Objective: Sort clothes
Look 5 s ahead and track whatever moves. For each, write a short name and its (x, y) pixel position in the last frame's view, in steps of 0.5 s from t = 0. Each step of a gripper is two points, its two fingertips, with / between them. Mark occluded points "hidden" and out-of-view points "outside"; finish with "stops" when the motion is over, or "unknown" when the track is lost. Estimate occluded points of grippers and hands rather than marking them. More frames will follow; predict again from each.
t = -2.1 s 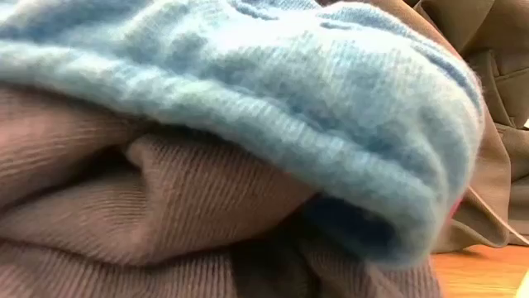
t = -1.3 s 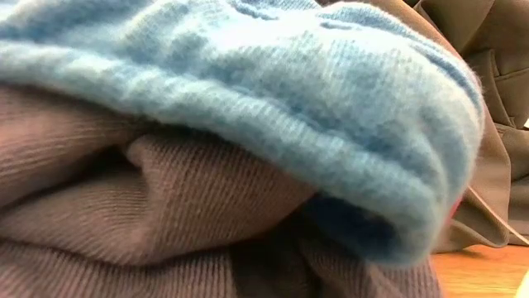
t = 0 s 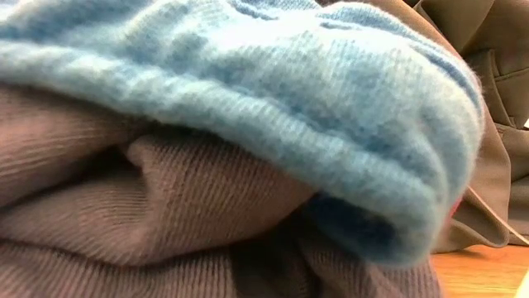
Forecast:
robot's right gripper: (410, 124)/(404, 132) (410, 123)/(404, 132) (410, 123)/(404, 132) (410, 124)/(404, 132) (410, 124)/(404, 132) (410, 123)/(404, 132) (410, 123)/(404, 132) (410, 122)/(404, 131) (402, 113)/(397, 121) (410, 94)/(404, 102) (419, 45)/(409, 56)

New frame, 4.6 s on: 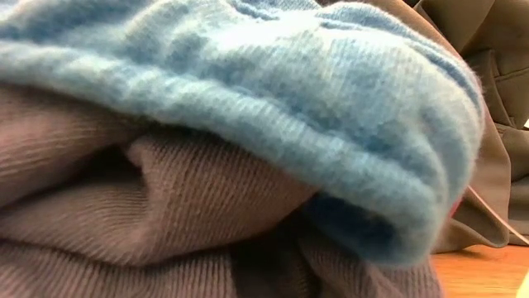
robot's right gripper: (412, 81)/(405, 90) (413, 36)/(403, 48) (407, 23)/(396, 34) outside/(432, 15) outside/(451, 11) (501, 11)/(439, 54) outside/(478, 28) outside/(471, 32) outside/(491, 4) (507, 63)/(445, 93) (421, 116)/(404, 121)

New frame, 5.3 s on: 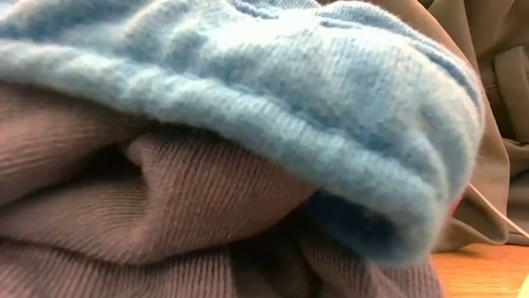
khaki garment: (484, 120) (478, 135) (472, 150) (467, 161) (467, 161) (468, 138) (473, 144) (475, 149) stops
robot's right gripper: (414, 117)/(412, 118) (386, 47)/(385, 48) outside outside outside outside outside (283, 40)/(284, 40) (285, 87)/(288, 89) (290, 69)/(299, 75) (328, 15)/(336, 26)

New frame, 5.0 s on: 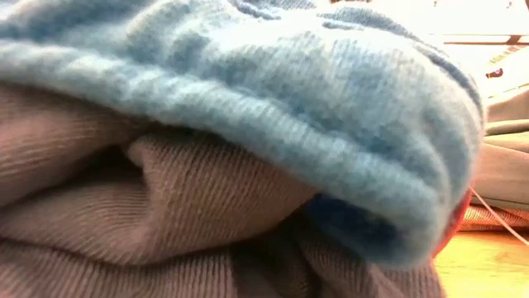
khaki garment: (475, 149) (475, 149) (475, 149) (475, 151) (475, 151) (475, 148) (475, 146) (463, 138) (452, 124) (457, 104) (463, 99)
robot's right gripper: (328, 15)/(336, 26) outside (455, 51)/(454, 59) (516, 120)/(513, 124) (506, 111)/(503, 120) (502, 129)/(501, 136) (500, 142)/(500, 142) (397, 41)/(397, 41) outside outside (260, 12)/(260, 12)

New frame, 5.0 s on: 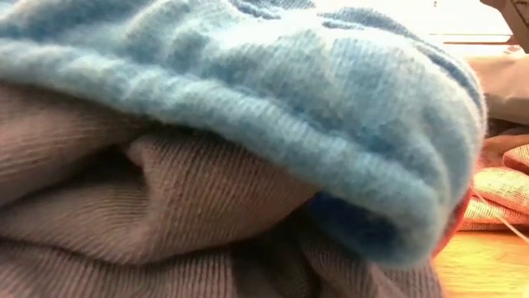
khaki garment: (463, 99) (467, 110) (467, 110) (467, 110) (467, 110) (467, 110) (467, 118) (467, 125) (467, 134) (467, 140) (467, 142)
robot's right gripper: (260, 12)/(260, 12) (265, 61)/(267, 62) (293, 34)/(299, 41) outside outside (470, 65)/(471, 70) (458, 116)/(461, 123) (436, 118)/(439, 129) (365, 109)/(365, 109) (388, 122)/(389, 124) (406, 78)/(417, 104)

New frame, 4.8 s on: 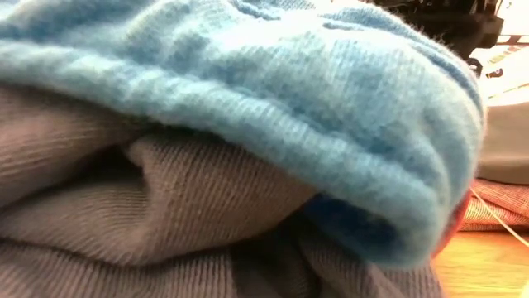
khaki garment: (467, 142) (467, 142) (467, 146) (462, 125) (433, 104) (405, 95) hidden hidden hidden hidden hidden
robot's left gripper: (134, 72)/(125, 65) (134, 72)/(125, 65) (134, 72)/(125, 65) (134, 72)/(125, 65) (134, 72)/(125, 65) (134, 72)/(125, 65) (134, 72)/(125, 65) (134, 72)/(125, 65) (134, 72)/(125, 65) (134, 72)/(125, 65) (132, 43)/(123, 34)
robot's right gripper: (405, 121)/(412, 133) (415, 73)/(425, 96) (404, 156)/(417, 160) (401, 134)/(402, 134) (345, 16)/(345, 16) outside outside outside (288, 56)/(288, 57) (285, 64)/(291, 69) (292, 40)/(301, 48)

